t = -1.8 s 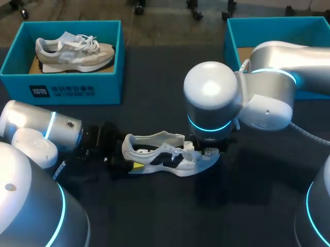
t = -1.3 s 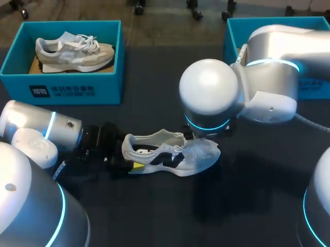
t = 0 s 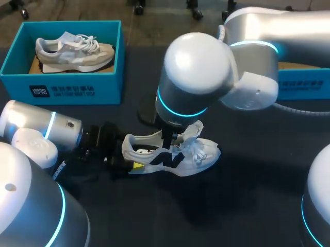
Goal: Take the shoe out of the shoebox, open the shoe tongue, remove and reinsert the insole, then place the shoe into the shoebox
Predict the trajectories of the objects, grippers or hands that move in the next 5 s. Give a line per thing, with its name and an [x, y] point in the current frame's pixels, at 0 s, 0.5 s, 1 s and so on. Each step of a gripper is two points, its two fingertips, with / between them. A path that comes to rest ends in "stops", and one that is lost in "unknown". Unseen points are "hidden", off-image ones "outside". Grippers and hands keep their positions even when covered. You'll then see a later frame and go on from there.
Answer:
black insole: [171, 155] [171, 155] [171, 155] [171, 155] [171, 155] [171, 155] [171, 155] [169, 150] [165, 148] [161, 146] [157, 144]
robot's right gripper: [167, 137]/[169, 129] [162, 140]/[162, 140] [159, 146]/[159, 146] [159, 153]/[160, 143] [160, 157]/[160, 147] [161, 155]/[161, 155] [161, 152]/[161, 152] [164, 142]/[164, 141] [164, 133]/[164, 132] [153, 134]/[153, 133] [146, 137]/[147, 131]

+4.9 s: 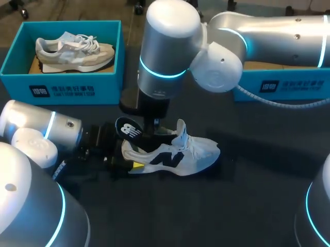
black insole: [157, 144] [157, 144] [157, 144] [157, 145] [157, 145] [153, 137] [145, 115] [139, 87] [149, 71] [162, 67] [169, 65]
robot's right gripper: [147, 135]/[147, 132] [148, 134]/[150, 125] [144, 128]/[148, 118] [142, 133]/[147, 124] [139, 141]/[143, 133] [134, 131]/[135, 130] [125, 92]/[125, 92] [124, 67]/[124, 67] [136, 48]/[137, 47] [155, 46]/[156, 46] [157, 45]/[158, 45]

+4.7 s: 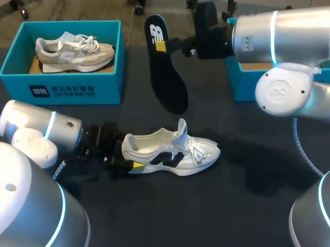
black insole: [167, 67] [171, 64] [175, 60] [181, 59] [189, 69] [189, 86] [190, 99] [194, 105] [196, 107] stops
robot's left gripper: [144, 147]/[143, 165] [144, 147]/[143, 165] [144, 147]/[143, 165] [144, 147]/[143, 165] [144, 147]/[143, 165] [144, 147]/[143, 165] [144, 147]/[143, 165] [144, 147]/[143, 165] [140, 140]/[139, 160] [131, 134]/[130, 156] [121, 128]/[118, 151]
robot's right gripper: [157, 46]/[157, 46] [160, 45]/[160, 45] [164, 33]/[164, 33] [174, 29]/[174, 29] [179, 40]/[179, 40] [178, 56]/[179, 56] [182, 66]/[182, 67] [189, 73]/[189, 73] [191, 75]/[191, 75] stops

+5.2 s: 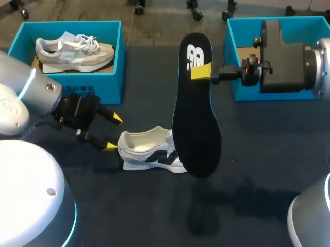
robot's left gripper: [120, 124]/[115, 147] [120, 117]/[115, 140] [120, 115]/[115, 139] [122, 113]/[117, 137] [128, 113]/[122, 135] [139, 117]/[134, 139] [143, 123]/[138, 145] [147, 123]/[142, 145] [151, 121]/[148, 142] [158, 126]/[155, 143] [161, 134]/[160, 143]

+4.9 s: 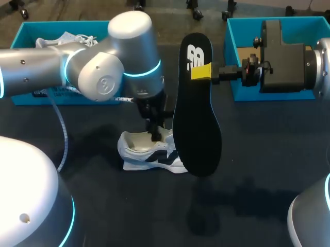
white sneaker with black logo: [167, 151] [164, 149] [154, 144] [151, 137] [150, 134] [155, 134] [162, 136] [170, 142] [171, 148] stops
black insole: [196, 108] [196, 108] [196, 108] [196, 108] [196, 108] [196, 108] [196, 108] [196, 108] [196, 108] [198, 106] [204, 101]
robot's left gripper: [161, 131]/[159, 143] [158, 139]/[158, 140] [152, 134]/[152, 134] [154, 127]/[153, 127] [157, 124]/[156, 124] [159, 127]/[158, 127] [169, 126]/[168, 126] [177, 133]/[176, 133] [180, 141]/[177, 140] [193, 136]/[172, 132] [199, 122]/[172, 119]
robot's right gripper: [192, 75]/[192, 75] [192, 75]/[192, 75] [192, 75]/[192, 75] [192, 75]/[192, 75] [192, 75]/[192, 75] [192, 75]/[192, 75] [192, 75]/[192, 75] [192, 75]/[192, 75] [192, 75]/[192, 75] [192, 75]/[192, 75] [205, 65]/[205, 66]

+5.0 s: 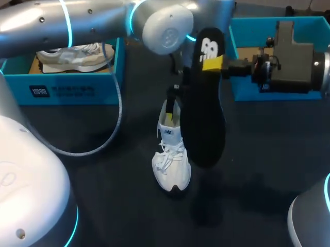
black insole: [204, 101] [224, 96] [232, 98] [227, 95] [222, 91] [219, 87] [216, 83] [212, 79] [197, 74] [190, 74] [181, 77]
robot's left gripper: [199, 122]/[172, 119] [197, 103]/[169, 104] [188, 86]/[161, 91] [184, 75]/[159, 85] [173, 63]/[154, 78] [161, 58]/[150, 78] [156, 59]/[147, 81] [155, 60]/[146, 82] [155, 56]/[147, 80] [159, 61]/[156, 84] [170, 61]/[170, 85]
robot's right gripper: [205, 65]/[205, 66] [230, 60]/[230, 61] [241, 64]/[241, 65] [236, 64]/[236, 65] [229, 57]/[229, 58] [229, 61]/[229, 62] [222, 59]/[222, 60] [216, 49]/[216, 50] [198, 43]/[198, 44] [192, 41]/[192, 42] [182, 47]/[182, 48]

